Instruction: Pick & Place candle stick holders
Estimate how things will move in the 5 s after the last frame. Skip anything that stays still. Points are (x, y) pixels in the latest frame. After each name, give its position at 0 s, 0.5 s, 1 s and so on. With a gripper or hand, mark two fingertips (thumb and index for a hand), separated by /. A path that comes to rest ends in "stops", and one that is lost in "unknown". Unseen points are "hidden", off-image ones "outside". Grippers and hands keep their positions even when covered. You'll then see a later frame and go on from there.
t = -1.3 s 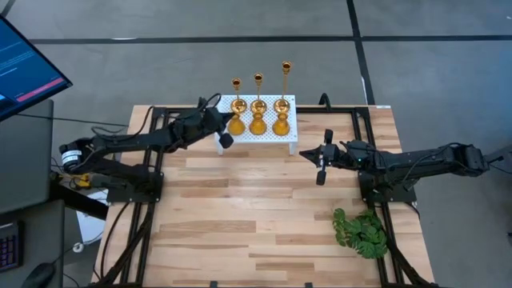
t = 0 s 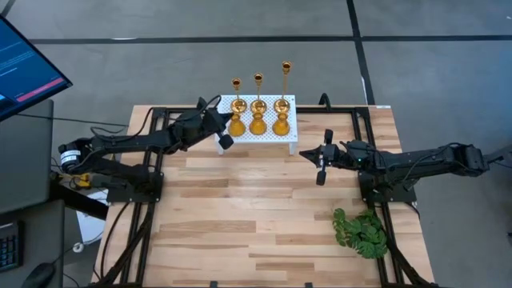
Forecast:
robot's left gripper: (233, 113)/(234, 114) (233, 114)/(233, 114) (232, 113)/(232, 113) (234, 109)/(235, 109) (239, 118)/(239, 118) (237, 136)/(237, 136) (227, 148)/(227, 148) (227, 157)/(227, 157) stops
robot's right gripper: (299, 153)/(299, 153) (299, 153)/(299, 153) (299, 153)/(299, 153) (299, 153)/(299, 153) (299, 153)/(299, 153) (299, 153)/(299, 153) (299, 153)/(299, 153) (314, 145)/(314, 145) (343, 137)/(343, 137) (324, 148)/(324, 148) (322, 154)/(322, 154)

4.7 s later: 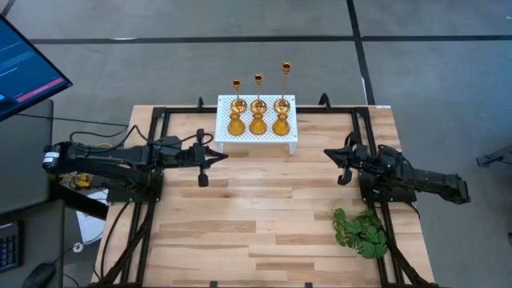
human hand: outside outside outside outside outside outside outside outside (6, 283)/(23, 265) (14, 284)/(31, 266) (19, 285)/(38, 268)
robot's left gripper: (228, 156)/(228, 156) (228, 156)/(228, 156) (228, 157)/(228, 157) (228, 157)/(228, 157) (214, 138)/(214, 138) (193, 148)/(193, 148) (198, 165)/(198, 165) (204, 182)/(204, 182) stops

